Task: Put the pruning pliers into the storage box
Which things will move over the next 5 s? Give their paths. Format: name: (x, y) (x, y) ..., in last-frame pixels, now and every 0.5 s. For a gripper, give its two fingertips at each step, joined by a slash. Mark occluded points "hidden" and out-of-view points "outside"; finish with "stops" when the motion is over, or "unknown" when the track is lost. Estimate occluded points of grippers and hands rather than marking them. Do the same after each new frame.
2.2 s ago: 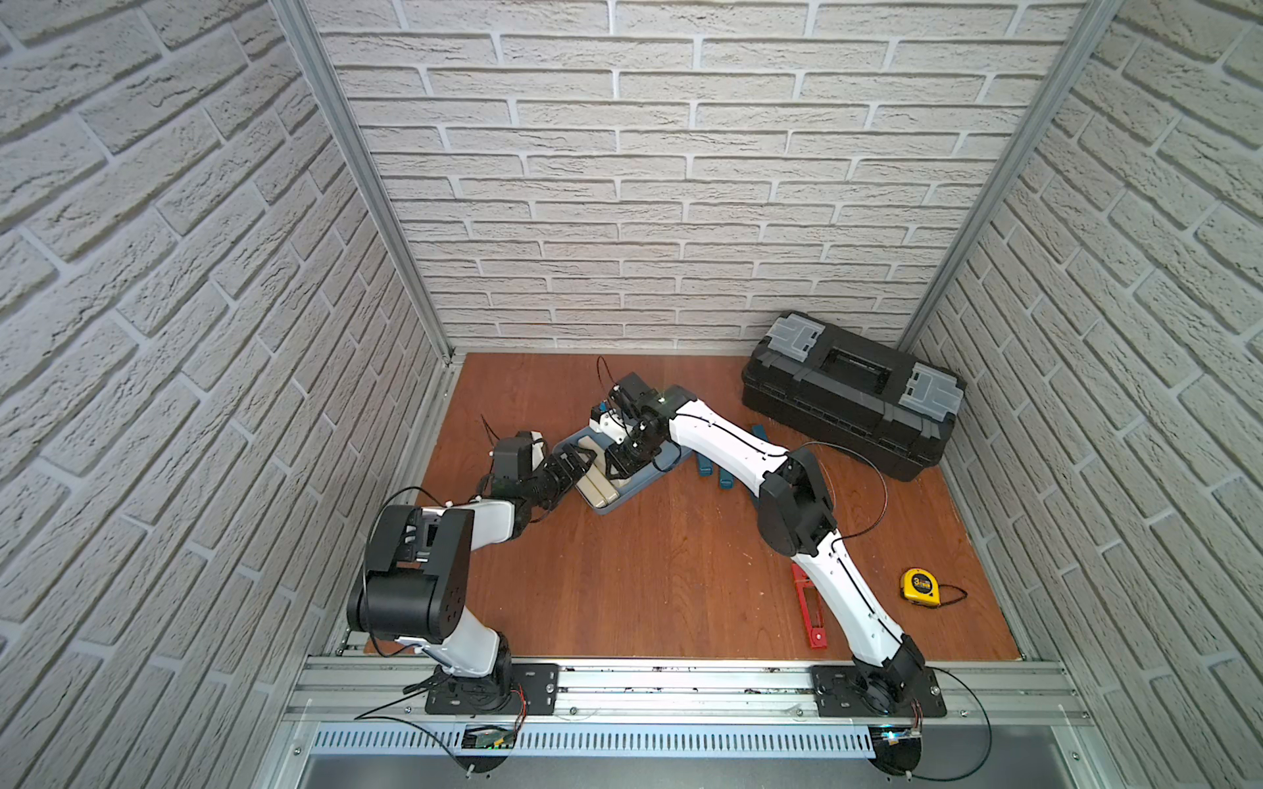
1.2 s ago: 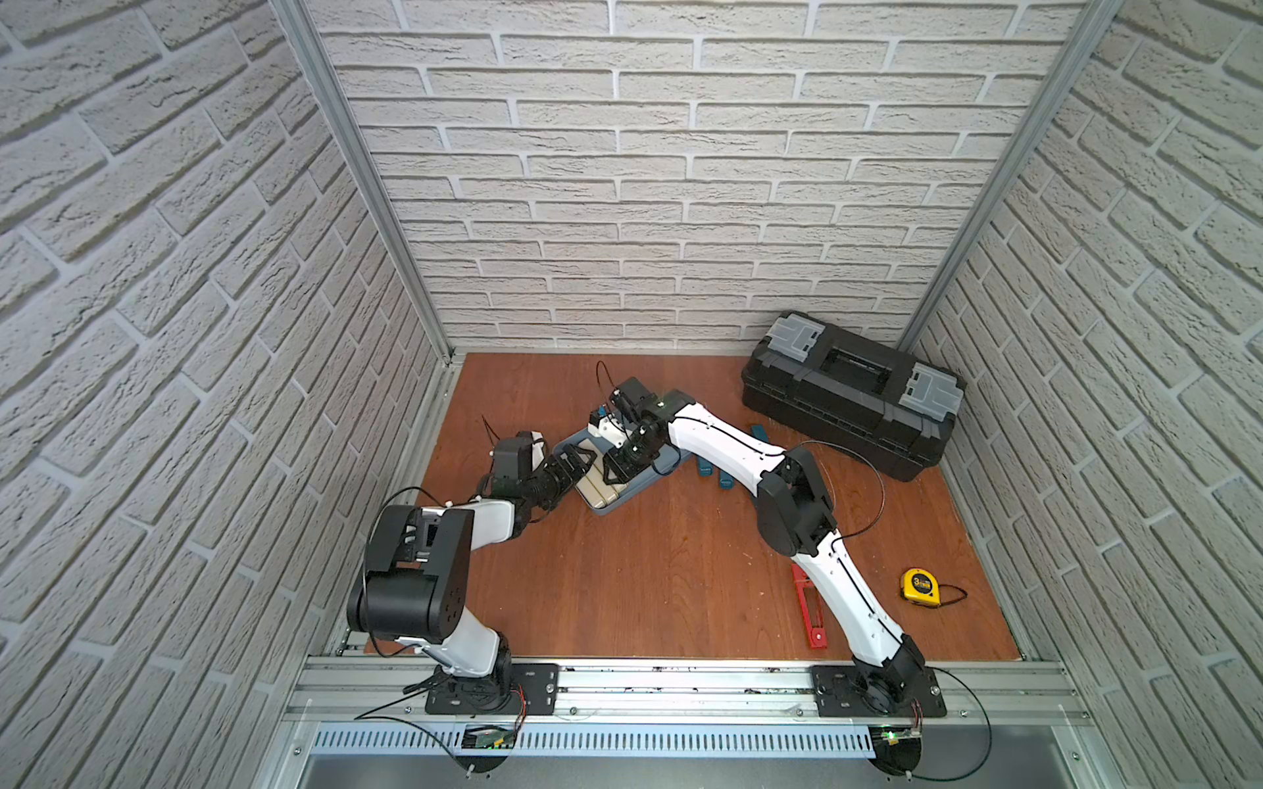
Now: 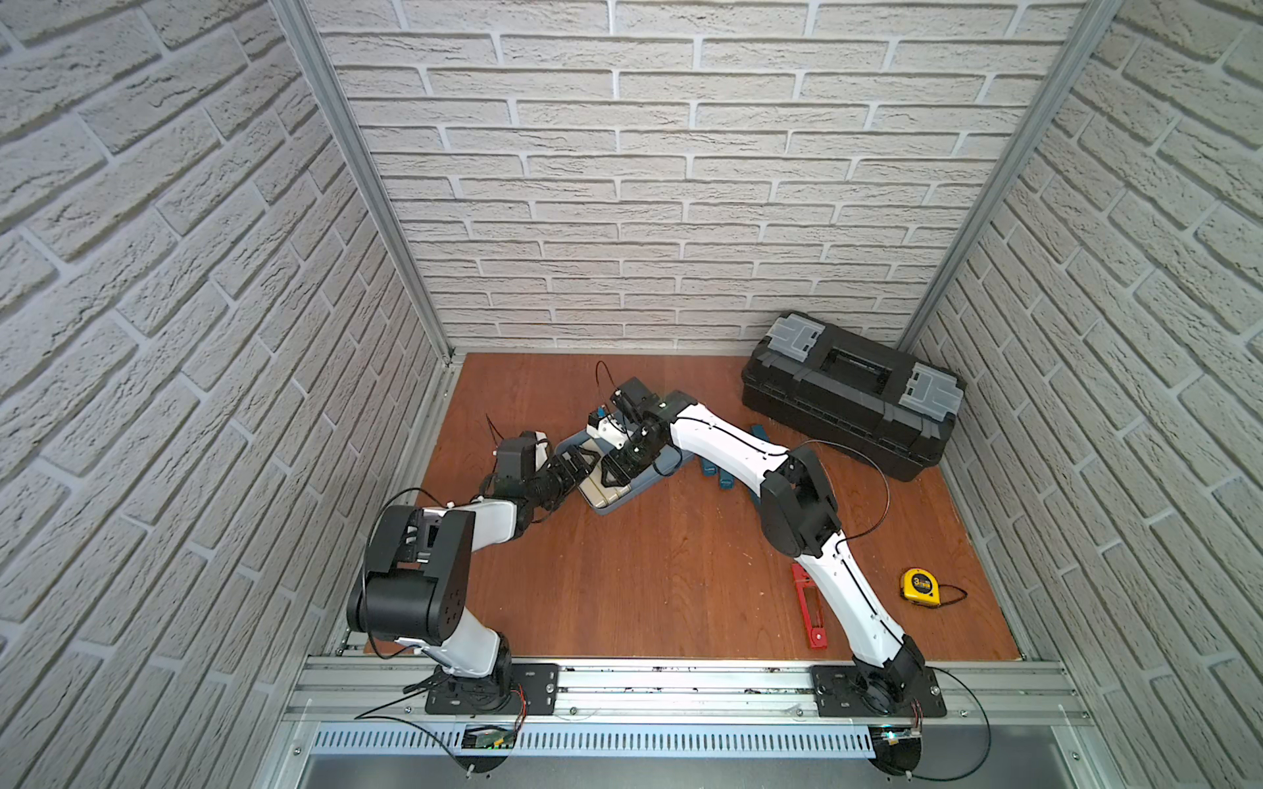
robot's right gripper: (604, 485)/(619, 472) (614, 473)/(629, 459) (688, 462)/(706, 450) (707, 463)/(727, 453) (697, 457)/(716, 448) (696, 459)/(712, 451) (699, 458)/(715, 451) (701, 466)/(715, 460) (705, 467)/(714, 462) (708, 463)/(718, 459) (698, 441)/(708, 437)

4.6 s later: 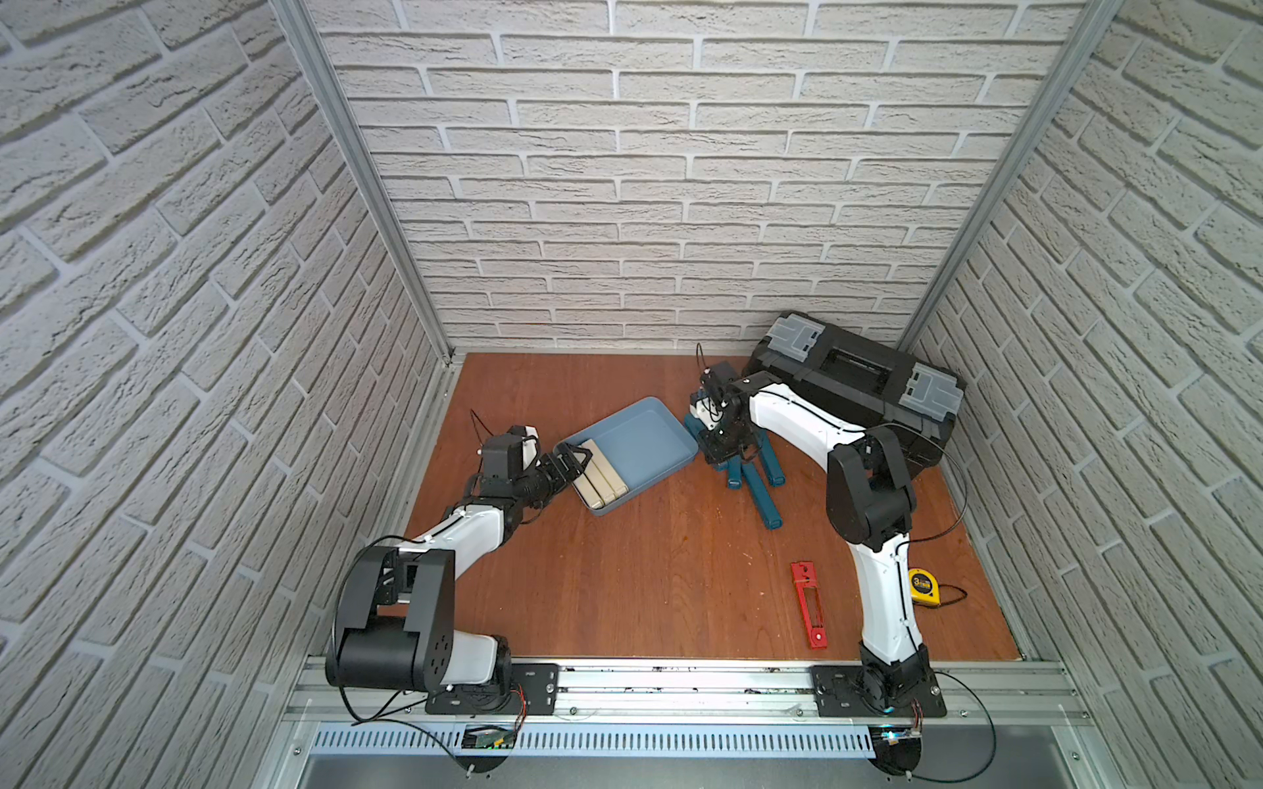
teal pruning pliers: (705, 442) (677, 439) (649, 436) (629, 439) (624, 451) (622, 455) stops
robot's right gripper: (709, 460)/(719, 456) (694, 441)/(704, 437) (656, 456)/(665, 452) (635, 460)/(643, 456) (632, 471)/(641, 466) (630, 472)/(638, 467) stops

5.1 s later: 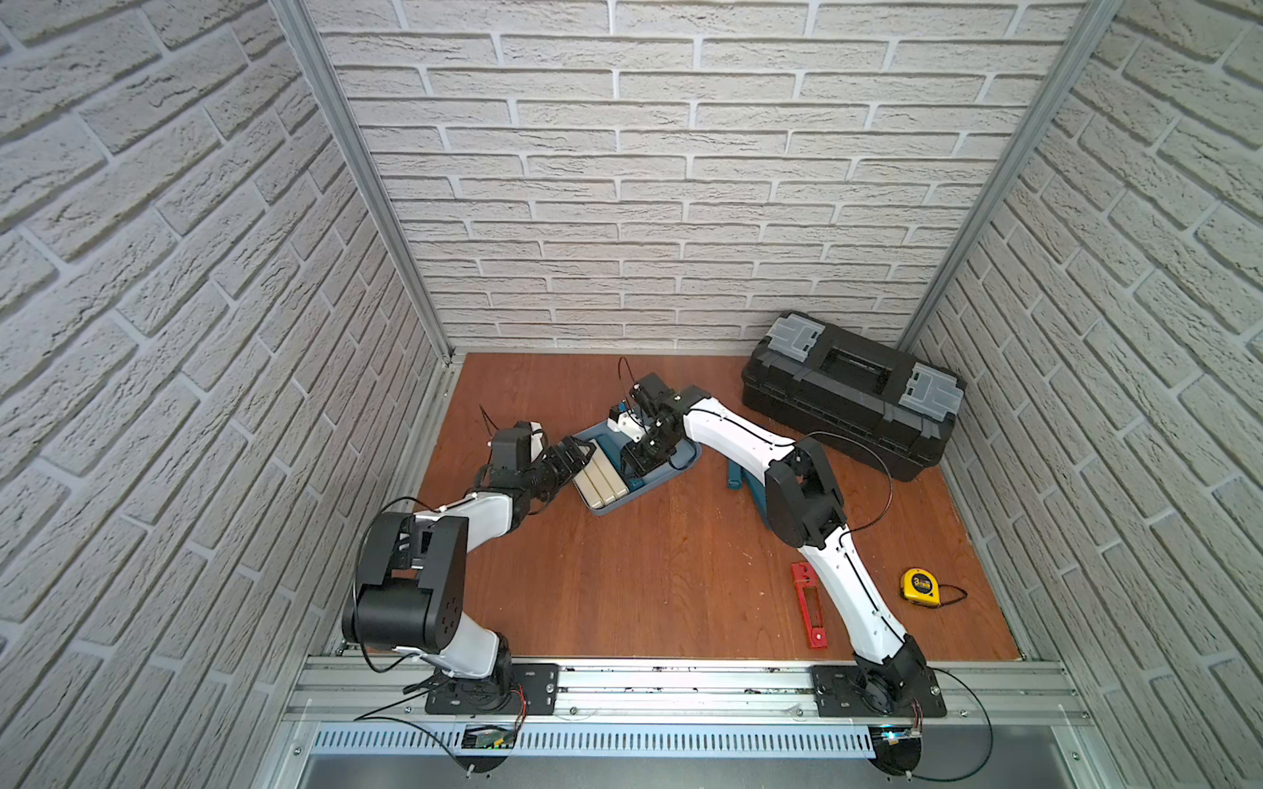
robot's right gripper: (622, 477)/(635, 469) (617, 474)/(630, 466) (648, 448)/(662, 439) (710, 467)/(729, 461) (723, 481)/(744, 476) (723, 484)/(743, 480) (721, 483)/(741, 479) (724, 476)/(744, 472) (724, 468)/(743, 465) (726, 476)/(737, 474) (729, 461)/(740, 459)

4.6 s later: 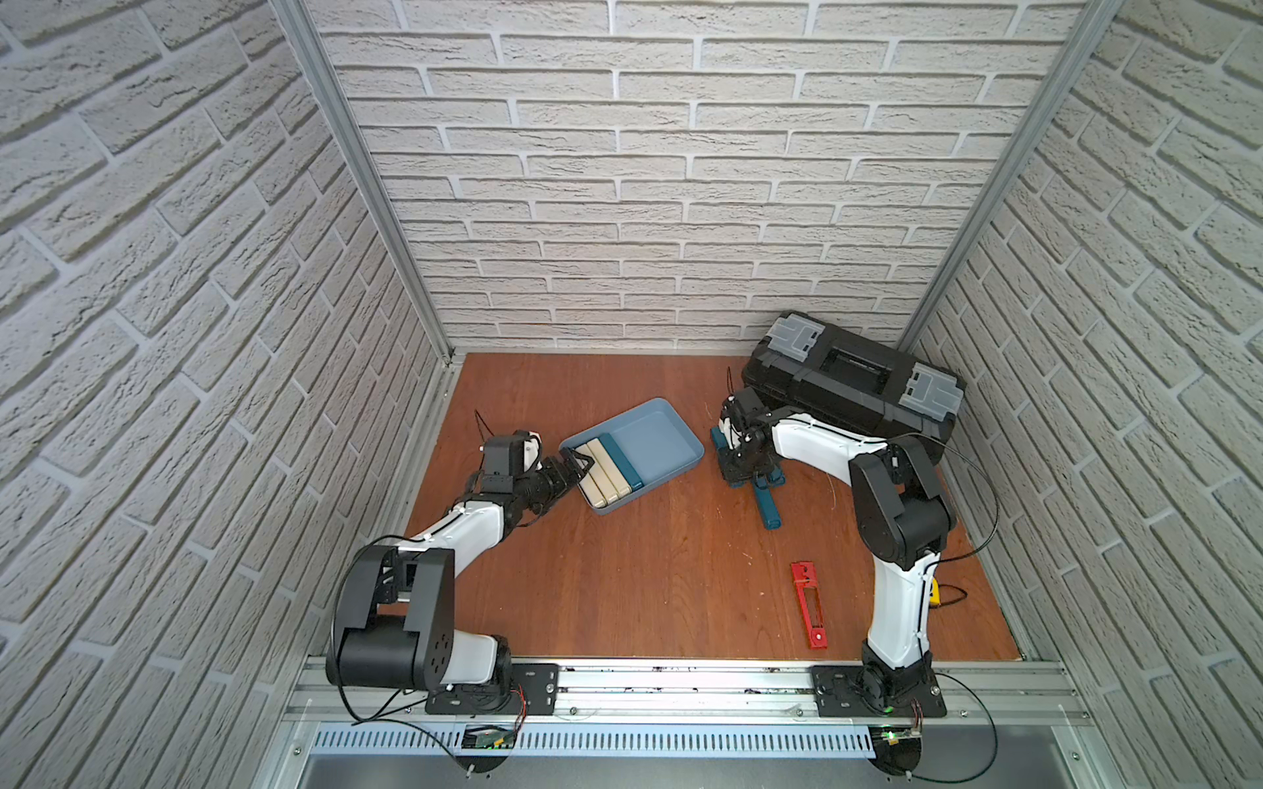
teal pruning pliers: (728, 456) (719, 435) (697, 412) (661, 424) (648, 429) (635, 444) stops
robot's right gripper: (726, 476)/(737, 474) (726, 455)/(737, 452) (697, 437)/(708, 433) (668, 447)/(678, 443) (652, 450)/(661, 446) (642, 465)/(650, 461) stops

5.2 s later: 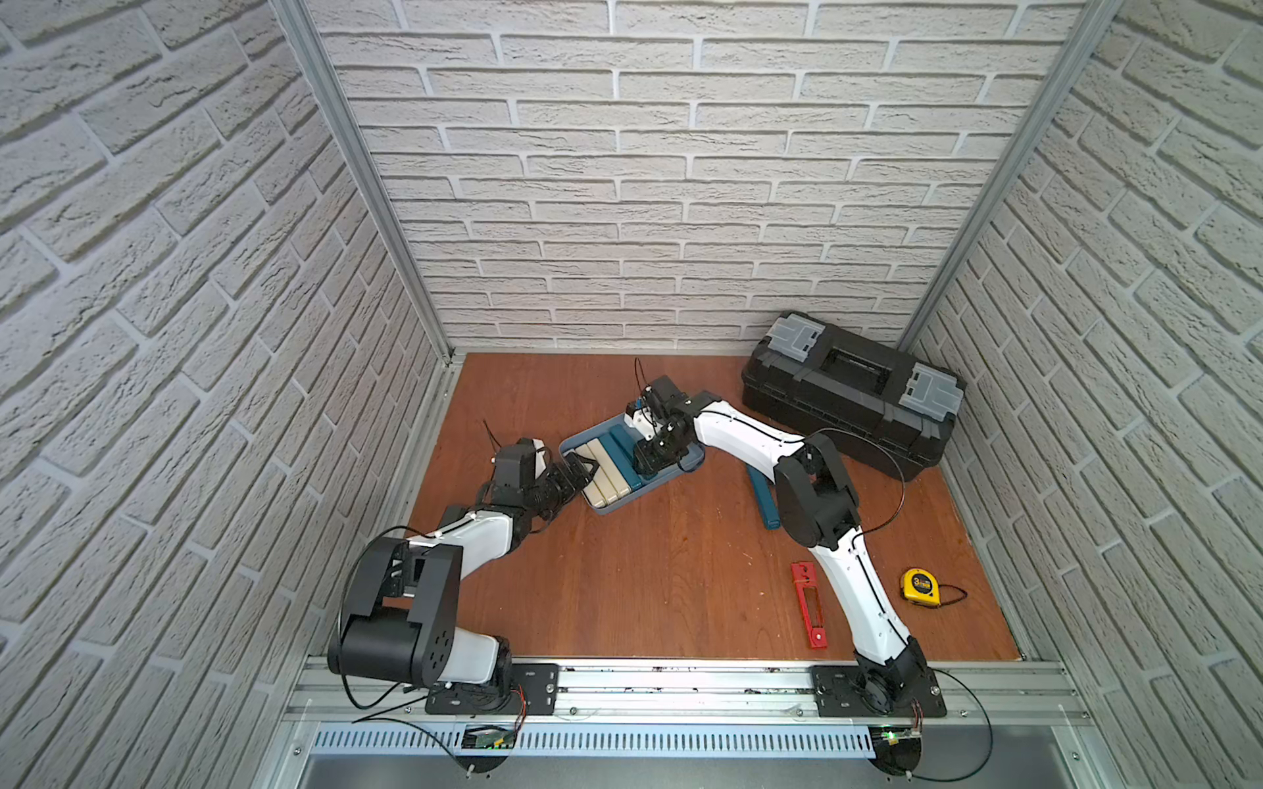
robot's left gripper: (571, 492)/(598, 465) (575, 495)/(602, 469) (576, 495)/(603, 469) (577, 495)/(604, 468) (576, 493)/(603, 468) (561, 497)/(591, 472) (573, 513)/(604, 489) (585, 520)/(616, 499) (586, 522)/(617, 500) (590, 522)/(620, 500) (600, 512)/(629, 491)
robot's right gripper: (635, 471)/(648, 465) (630, 470)/(645, 464) (625, 472)/(640, 466) (623, 472)/(638, 466) (640, 454)/(657, 447) (712, 471)/(733, 463) (749, 511)/(774, 504) (758, 520)/(784, 514) (759, 519)/(781, 514) (761, 517)/(772, 515) (751, 494)/(762, 492)

